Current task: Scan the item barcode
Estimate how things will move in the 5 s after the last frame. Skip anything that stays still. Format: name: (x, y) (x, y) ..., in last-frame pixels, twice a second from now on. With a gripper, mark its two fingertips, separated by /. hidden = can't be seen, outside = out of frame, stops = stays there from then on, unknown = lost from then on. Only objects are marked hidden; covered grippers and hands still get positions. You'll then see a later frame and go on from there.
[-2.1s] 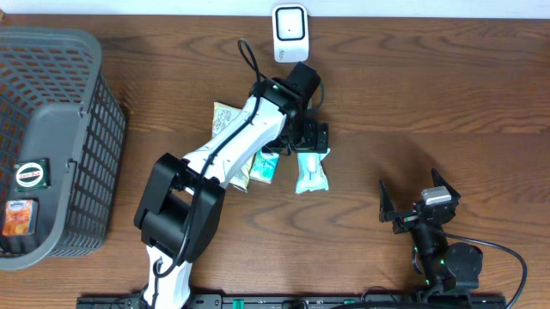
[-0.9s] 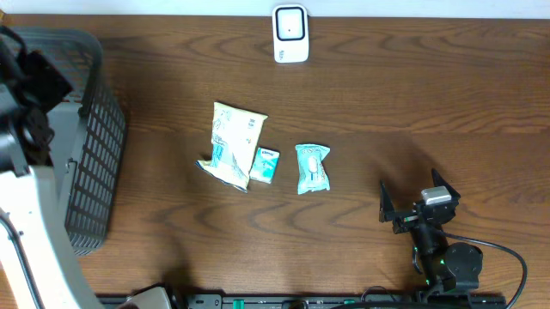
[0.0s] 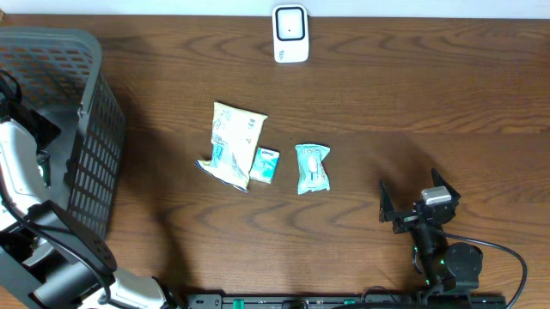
robot's left gripper: (6, 165)/(38, 138) (13, 174)/(47, 151) (25, 182)/(59, 162) (18, 184)/(52, 165) (37, 179)/(41, 177) (42, 179)/(43, 178) (31, 174)/(32, 173) outside/(26, 175) (6, 199)/(37, 170) (14, 200)/(42, 174) (18, 196)/(39, 176)

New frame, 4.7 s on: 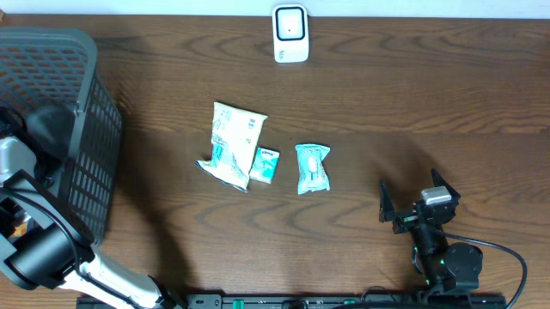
dark green square box with round label: hidden hidden hidden hidden (143, 92) (229, 98) hidden hidden hidden hidden hidden
robot's left gripper: (15, 198)/(40, 174) (18, 195)/(38, 176) outside outside/(19, 90) (147, 103)/(171, 96) (261, 107)/(285, 109) (268, 128)/(291, 130) (263, 133)/(293, 134) (258, 111)/(294, 113) (61, 86)/(108, 58) outside/(5, 129)

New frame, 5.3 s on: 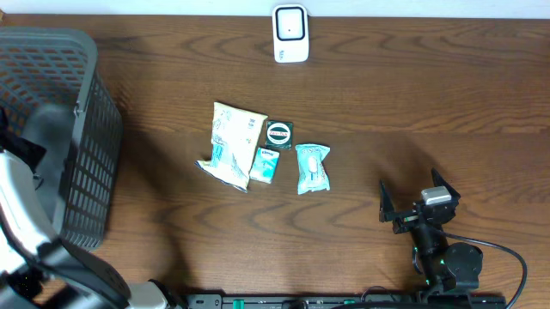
orange tissue pack: hidden hidden hidden hidden hidden (7, 100) hidden hidden hidden hidden (288, 172)
robot's left gripper: outside/(21, 165) (13, 220)/(40, 188) (9, 227)/(34, 197) (17, 218)/(21, 212) (22, 186)/(23, 183) (29, 88)/(30, 86) (207, 117)/(210, 116) (291, 138)/(293, 139) (290, 160)/(292, 161) (285, 157)/(314, 176) (251, 138)/(294, 151)

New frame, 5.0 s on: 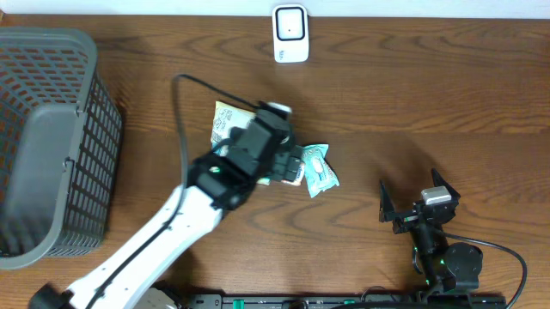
robot's left gripper: (251, 138)/(294, 151) (173, 145)/(217, 140) (129, 147)/(170, 130) stops
robot's right gripper: (382, 181)/(429, 170) (382, 181)/(429, 170) (380, 179)/(428, 165) (376, 163)/(423, 142) (355, 140)/(390, 121) (339, 138)/(371, 120) (332, 145)/(365, 136) (340, 138)/(377, 132) (338, 146)/(372, 143) (335, 146)/(366, 144) (331, 148)/(363, 145)

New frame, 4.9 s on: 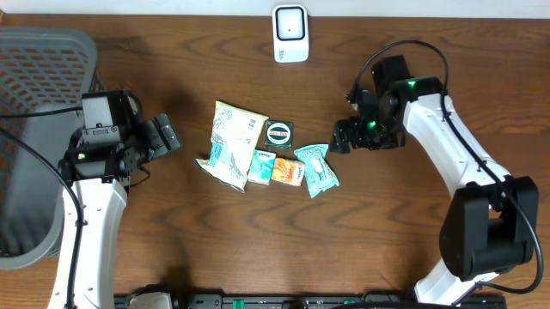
light teal wipes packet: (317, 170) (317, 170) (317, 170) (317, 170) (318, 170) (318, 171) (358, 147) hidden hidden (349, 158) (349, 158)
robot's right gripper: (331, 148)/(364, 145) (331, 147)/(362, 145) (330, 147)/(357, 145) (316, 165)/(338, 162) (317, 172)/(331, 170) (320, 176)/(320, 176) (364, 141)/(364, 141) (374, 156)/(374, 156) (316, 161)/(335, 149) (321, 144)/(328, 141) (348, 152)/(348, 152)

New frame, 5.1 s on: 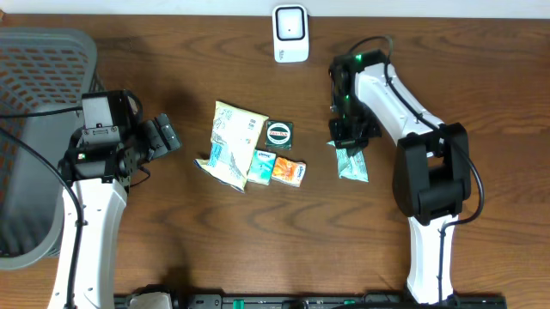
light teal wipes packet: (349, 158) (349, 159) (348, 155) (351, 154) (352, 153) (349, 153) (346, 153) (345, 148) (349, 121) (355, 86) (337, 67)
robot's right gripper: (350, 155)/(350, 155) (344, 159)/(349, 158) (318, 157)/(327, 155) (362, 171)/(369, 170) (355, 146)/(371, 147) (368, 140)/(390, 146) (355, 145)/(369, 150) (355, 150)/(355, 150) (360, 109)/(360, 109) (376, 88)/(376, 88) (345, 42)/(345, 42)

